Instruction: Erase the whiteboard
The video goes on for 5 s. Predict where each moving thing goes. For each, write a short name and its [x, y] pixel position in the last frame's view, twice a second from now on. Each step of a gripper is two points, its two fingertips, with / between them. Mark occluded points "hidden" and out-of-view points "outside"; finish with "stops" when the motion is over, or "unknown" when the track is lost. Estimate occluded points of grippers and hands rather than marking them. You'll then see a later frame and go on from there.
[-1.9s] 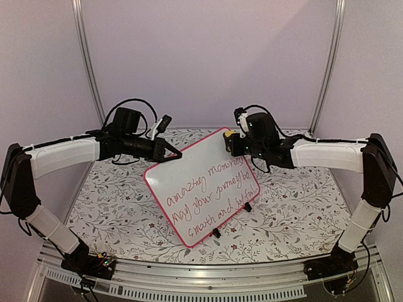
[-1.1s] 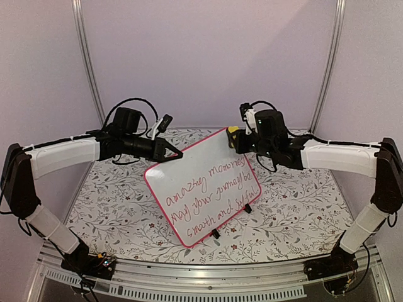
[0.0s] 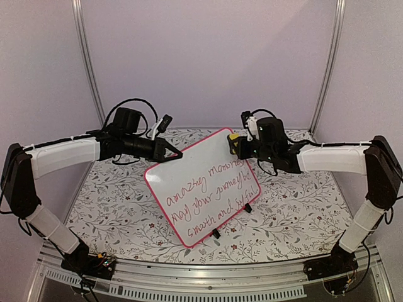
yellow and black eraser: [234, 144] [217, 145] [218, 137] [236, 135] [231, 140] [213, 145] [238, 124] [238, 143] [235, 146] [235, 148] [237, 144]
robot's right gripper: [230, 143]/[236, 143] [212, 146]/[218, 144] [211, 140]/[218, 139] [239, 128]/[245, 128] [228, 142]/[234, 142] [209, 145]/[215, 144] [239, 113]/[245, 113] [235, 144]/[241, 143] [231, 148]/[237, 147] [233, 147]/[240, 147] [234, 142]/[240, 142]

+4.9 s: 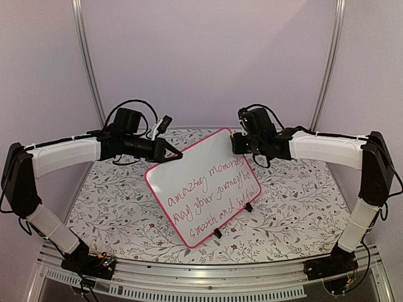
yellow and black eraser: [236, 142] [242, 154] [225, 160] [212, 166] [207, 163] [203, 158] [198, 160] [193, 155] [193, 180] [181, 199] [170, 199]
robot's right gripper: [234, 142]/[240, 142] [239, 154]/[245, 154] [226, 161]/[232, 159] [207, 167]/[214, 163] [204, 169]/[210, 165] [197, 155]/[204, 152] [195, 162]/[202, 159] [188, 156]/[195, 152] [192, 181]/[199, 176] [179, 198]/[185, 192] [168, 198]/[175, 192]

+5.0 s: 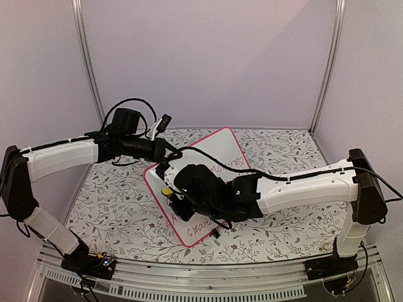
yellow and black eraser: [170, 198] [170, 206] [175, 217] [177, 217] [175, 206] [186, 209] [181, 198] [191, 200] [189, 189] [198, 191] [194, 188]
robot's right gripper: [169, 198]/[175, 192] [167, 207]/[173, 200] [175, 215]/[182, 209] [177, 215]/[183, 208] [173, 200]/[180, 194] [188, 211]/[195, 206] [179, 193]/[186, 187] [194, 203]/[201, 198] [187, 184]/[194, 179] [200, 193]/[207, 189] [191, 183]/[198, 179]

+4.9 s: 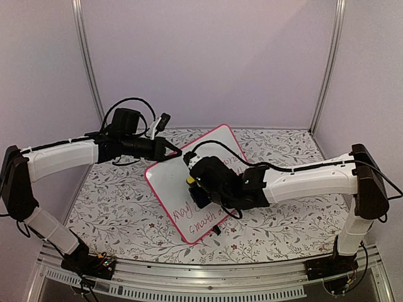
yellow and black eraser: [193, 186] [198, 196] [194, 191] [193, 187] [200, 191] [208, 196] [207, 190] [204, 183] stops
robot's right gripper: [193, 186]/[200, 181] [194, 193]/[201, 189] [195, 195]/[203, 190] [192, 187]/[199, 182] [192, 186]/[199, 181] [202, 191]/[209, 187] [206, 192]/[213, 188] [199, 180]/[206, 175] [208, 189]/[215, 185] [200, 180]/[207, 176] [206, 188]/[213, 184]

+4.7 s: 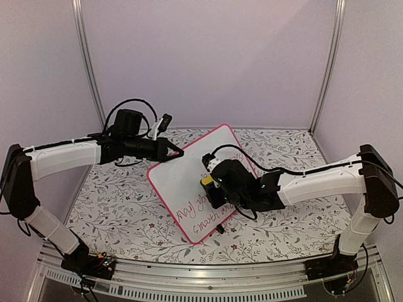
yellow and black eraser: [208, 187] [202, 181] [208, 188] [207, 184] [210, 187] [212, 183] [210, 176] [214, 188] [218, 194] [217, 193] [214, 186]
robot's right gripper: [206, 188]/[213, 184] [200, 181]/[208, 177] [208, 190]/[215, 186] [204, 186]/[211, 182] [207, 187]/[214, 183] [210, 188]/[217, 184] [207, 177]/[214, 173] [212, 189]/[219, 186] [216, 194]/[223, 191] [214, 196]/[221, 193] [210, 190]/[217, 186]

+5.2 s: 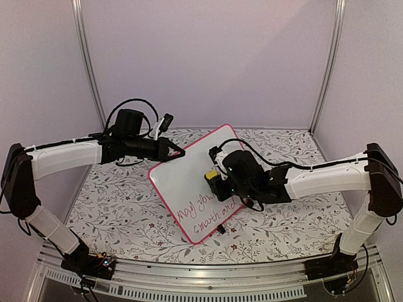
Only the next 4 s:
yellow and black eraser: [212, 181] [216, 181] [220, 182] [224, 185] [222, 179] [219, 169] [222, 169] [227, 178] [229, 181]
robot's right gripper: [210, 182]/[217, 178] [213, 171]/[220, 168] [217, 179]/[224, 177] [222, 186]/[229, 184] [219, 181]/[226, 179] [217, 166]/[224, 163] [219, 169]/[225, 166] [226, 179]/[233, 177] [228, 181]/[235, 179]

